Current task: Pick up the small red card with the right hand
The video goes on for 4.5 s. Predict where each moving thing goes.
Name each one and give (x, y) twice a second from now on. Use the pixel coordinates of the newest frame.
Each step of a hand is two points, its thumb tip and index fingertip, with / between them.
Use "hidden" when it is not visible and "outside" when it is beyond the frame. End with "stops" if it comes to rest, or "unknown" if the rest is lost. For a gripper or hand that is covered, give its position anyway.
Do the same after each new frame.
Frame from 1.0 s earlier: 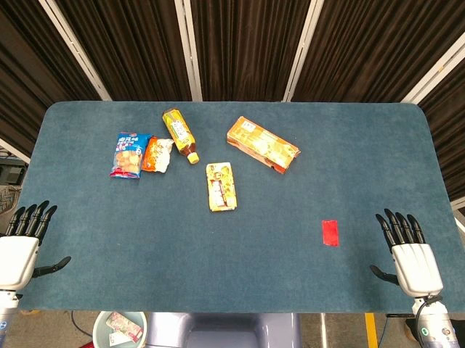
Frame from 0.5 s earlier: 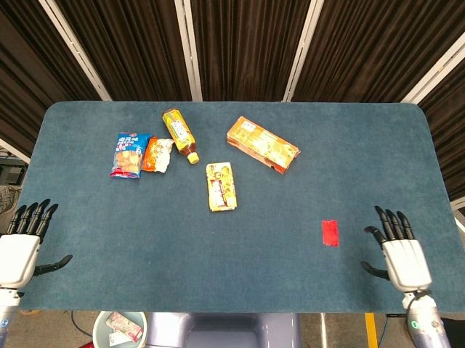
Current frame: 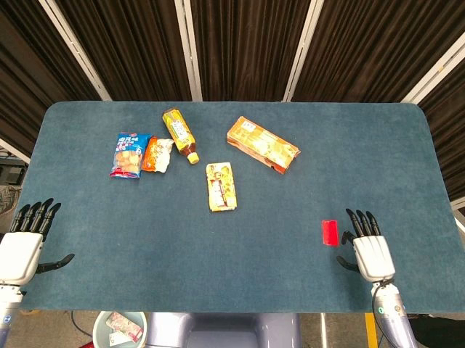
small red card: (330, 233) (330, 233) (330, 233) (330, 232) (330, 230) (330, 230) (329, 222) (328, 208) (325, 181) (350, 210)
right robot hand: (337, 257)/(343, 243) (330, 252)/(335, 241) (330, 249)/(334, 238) (329, 244)/(334, 236) (330, 241)/(333, 235) (330, 239)/(333, 234) (330, 224)/(333, 220) (328, 201)/(331, 198) (328, 177)/(331, 175) (360, 220)/(363, 212)

